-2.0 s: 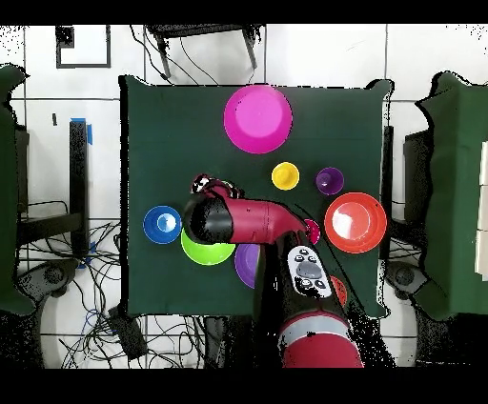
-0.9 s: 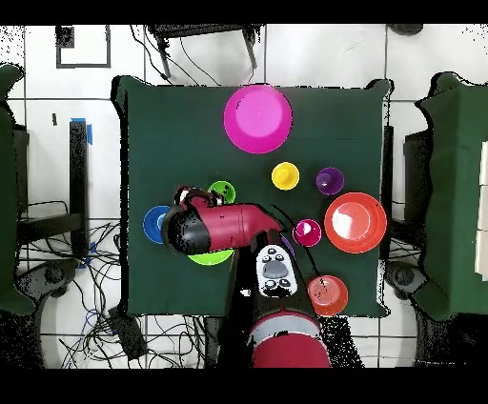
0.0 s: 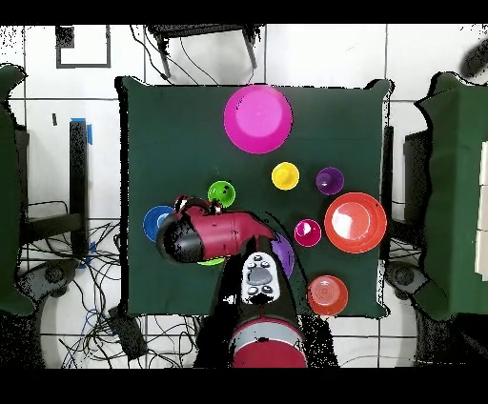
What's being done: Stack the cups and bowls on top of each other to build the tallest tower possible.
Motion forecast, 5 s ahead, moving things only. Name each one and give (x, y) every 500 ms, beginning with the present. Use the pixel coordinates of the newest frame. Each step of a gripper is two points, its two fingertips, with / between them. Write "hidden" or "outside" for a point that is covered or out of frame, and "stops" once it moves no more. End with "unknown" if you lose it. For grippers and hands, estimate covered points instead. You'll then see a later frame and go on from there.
gripper: (201, 196)/(216, 199) (226, 202)/(240, 206) (224, 212)/(237, 217) (213, 213)/(227, 217) (212, 203)/(226, 207) (211, 197)/(226, 201) (193, 200)/(207, 207) (191, 205)/(203, 213) (201, 210)/(213, 217) stops

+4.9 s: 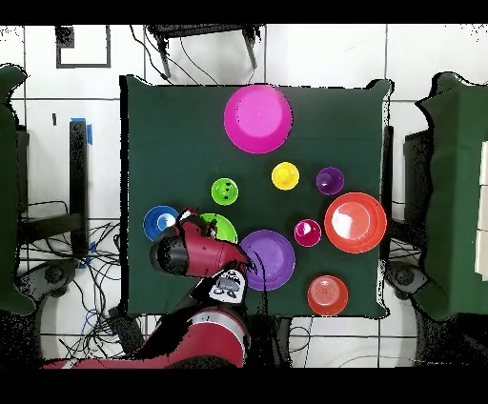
green bowl: (210, 241) (227, 234) (226, 229) (222, 229) (226, 224) (231, 203) (234, 183) (238, 159) (243, 129) (246, 111) (248, 106)
purple bowl: (265, 260) (272, 261) stops
gripper: (202, 210)/(213, 218) (208, 213)/(210, 214) (210, 208)/(211, 208) (208, 208)/(208, 208) (210, 206)/(210, 206) (215, 183)/(215, 183) (214, 160)/(214, 160) (218, 132)/(218, 132) (223, 101)/(223, 101) (227, 84)/(227, 84) (230, 83)/(230, 83)

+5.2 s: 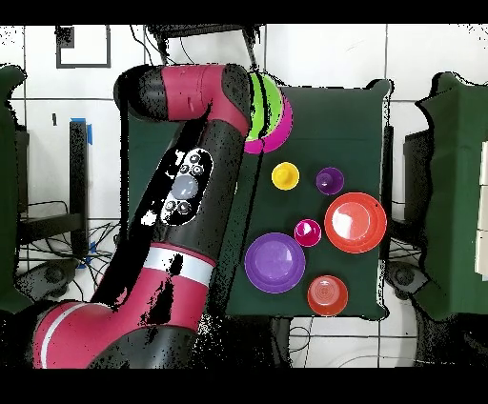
green bowl: (248, 105) (249, 99) (253, 99) (259, 103) (264, 104) (264, 101) (262, 101) (258, 101) (255, 101) (255, 104) (257, 106)
gripper: (229, 77)/(229, 77) (229, 73)/(229, 73) (236, 79)/(236, 79) (243, 82)/(243, 82) (246, 81)/(246, 81) (245, 79)/(245, 79) (240, 79)/(240, 79) (235, 79)/(235, 79) (234, 81)/(234, 81) (235, 83)/(235, 83) (237, 87)/(237, 87)

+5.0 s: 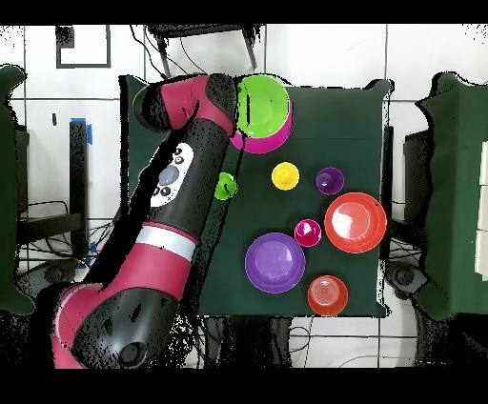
green bowl: (258, 106) (260, 108) (261, 108) (261, 109) (261, 110) (261, 106) (256, 101) (231, 70) (220, 63) (215, 47) (223, 27)
gripper: (237, 87)/(237, 87) (239, 90)/(239, 90) (239, 90)/(239, 90) (240, 90)/(240, 90) (243, 88)/(243, 88) (242, 82)/(242, 82) (234, 77)/(238, 78) (227, 75)/(241, 80) (228, 75)/(242, 80) (228, 75)/(242, 81) (236, 85)/(249, 94)

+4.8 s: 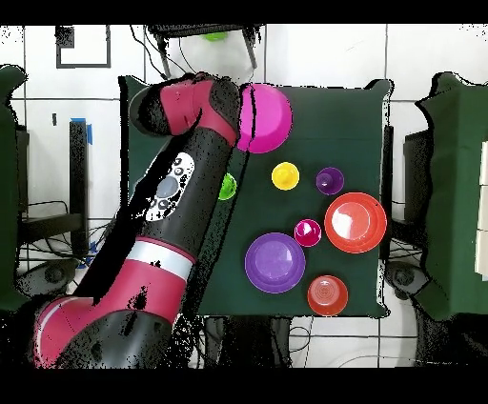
green bowl: (214, 28) (233, 26) (228, 27) stops
gripper: (229, 78)/(243, 85) (247, 93)/(260, 103) (265, 113)/(277, 124) (255, 119)/(268, 129) (252, 119)/(265, 129) (251, 119)/(264, 129) (251, 136)/(263, 146) (240, 149)/(253, 159) (246, 158)/(257, 168) (266, 189)/(276, 200) (259, 216)/(269, 227)

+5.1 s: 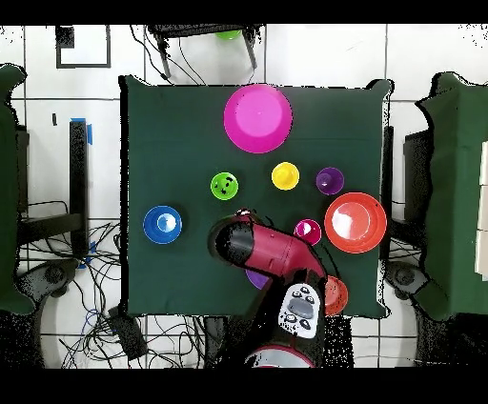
gripper: (256, 218)/(266, 229) (250, 217)/(260, 227) (251, 218)/(261, 228) (250, 225)/(261, 234) (252, 227)/(263, 236) (253, 229)/(264, 239) (254, 231)/(265, 241) (258, 236)/(269, 245) (263, 244)/(265, 246) (265, 242)/(266, 243) (259, 239)/(259, 239)

